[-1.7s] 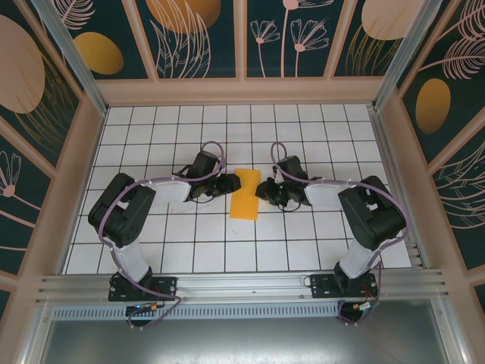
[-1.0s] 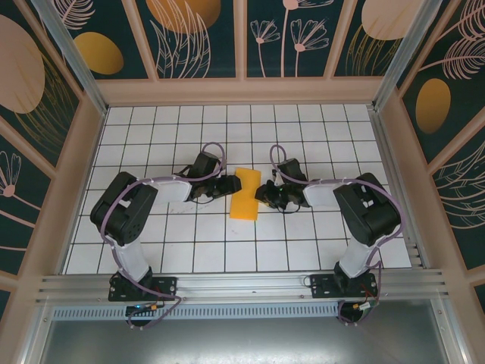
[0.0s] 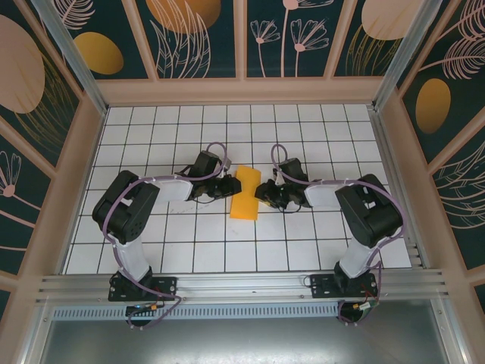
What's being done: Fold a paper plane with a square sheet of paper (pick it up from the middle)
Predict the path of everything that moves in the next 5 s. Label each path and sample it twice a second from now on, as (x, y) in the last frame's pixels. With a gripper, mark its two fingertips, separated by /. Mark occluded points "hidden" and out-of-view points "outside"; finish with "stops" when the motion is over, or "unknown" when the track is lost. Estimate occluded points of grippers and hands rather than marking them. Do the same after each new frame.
robot's left gripper: (238, 190)/(241, 189) (242, 189)/(245, 188) (242, 189)/(245, 188) (242, 189)/(245, 188) (242, 189)/(245, 188) (241, 188)/(245, 187) (226, 180)/(232, 178) (231, 198)/(234, 196) (239, 202)/(242, 201) (238, 206)/(240, 205) (237, 202)/(239, 201)
robot's right gripper: (255, 195)/(260, 199) (246, 196)/(254, 196) (238, 204)/(249, 200) (239, 202)/(253, 197) (228, 214)/(244, 205) (237, 209)/(242, 207) (245, 205)/(246, 205) (252, 201)/(252, 201) (253, 203)/(253, 203) (257, 204)/(257, 204) (257, 203)/(257, 203)

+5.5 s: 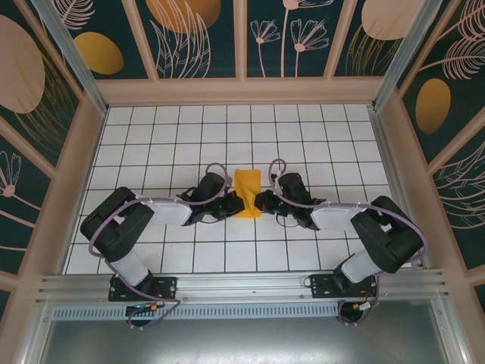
robot's left gripper: (244, 207)/(244, 207) (241, 209)/(241, 209) (238, 207)/(238, 207) (236, 206)/(236, 206) (236, 206)/(236, 206) (236, 206)/(236, 206) (236, 206)/(236, 206) (236, 206)/(236, 206) (236, 206)/(236, 206) (234, 199)/(237, 199) (237, 186)/(243, 184)

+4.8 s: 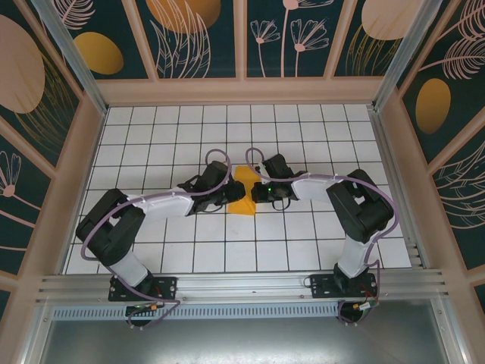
robot's left gripper: (237, 192)/(242, 191) (238, 190)/(245, 187) (238, 190)/(246, 186) (236, 193)/(244, 189) (237, 194)/(243, 190) (237, 194)/(242, 191) (237, 193)/(243, 190) (233, 200)/(236, 199) (235, 206)/(237, 205) stops

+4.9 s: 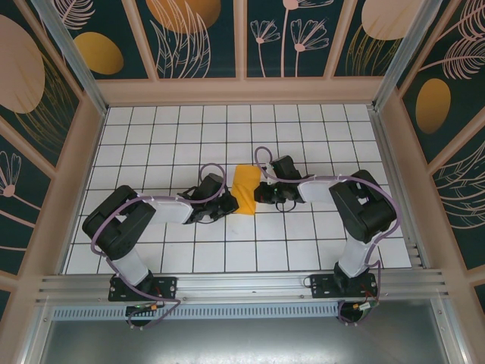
robot's left gripper: (234, 207)/(236, 206) (234, 207)/(236, 206) (238, 192)/(238, 192) (247, 182)/(247, 182) (247, 188)/(247, 188) stops
robot's right gripper: (255, 197)/(255, 197) (255, 197)/(255, 197) (255, 197)/(255, 197) (255, 197)/(255, 197) (255, 197)/(255, 197) (254, 196)/(256, 196) (253, 190)/(254, 190) (248, 201)/(249, 201) (248, 204)/(248, 204) (250, 206)/(250, 206) (257, 212)/(257, 212)

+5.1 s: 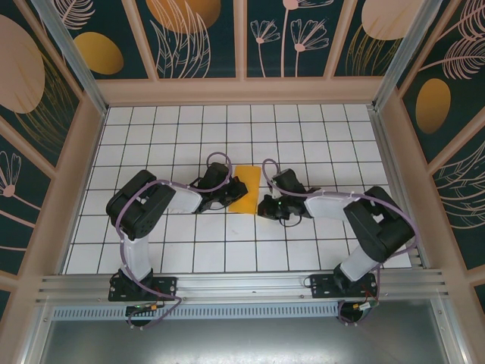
robot's left gripper: (246, 191)/(246, 191) (246, 191)/(246, 191) (246, 191)/(246, 191) (247, 191)/(247, 191) (247, 191)/(248, 190) (249, 188)/(250, 187) (246, 191)/(248, 190) (240, 186)/(242, 185) (231, 179)/(233, 178) (237, 175)/(238, 175) (242, 189)/(243, 189)
robot's right gripper: (259, 213)/(259, 213) (248, 204)/(249, 204) (253, 211)/(254, 211) (255, 208)/(256, 208) (251, 206)/(251, 206) stops

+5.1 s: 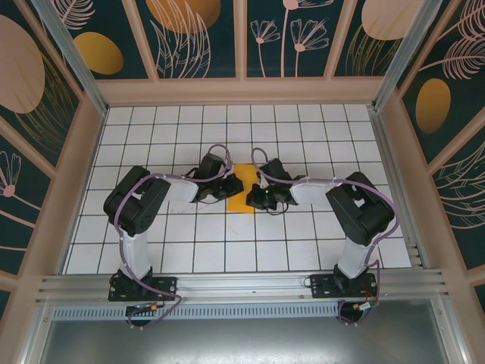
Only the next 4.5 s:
robot's left gripper: (242, 189)/(243, 189) (242, 189)/(242, 188) (241, 188)/(242, 188) (241, 188)/(243, 187) (241, 188)/(245, 186) (239, 184)/(244, 182) (238, 187)/(241, 186) (238, 187)/(241, 186) (232, 175)/(236, 173) (196, 170)/(205, 166)
robot's right gripper: (247, 204)/(248, 204) (243, 202)/(243, 202) (253, 214)/(254, 214) (257, 197)/(262, 200) (252, 194)/(258, 198) (251, 194)/(255, 197) (250, 193)/(254, 196) (248, 189)/(251, 192) (251, 190)/(251, 191) (280, 161)/(281, 161)

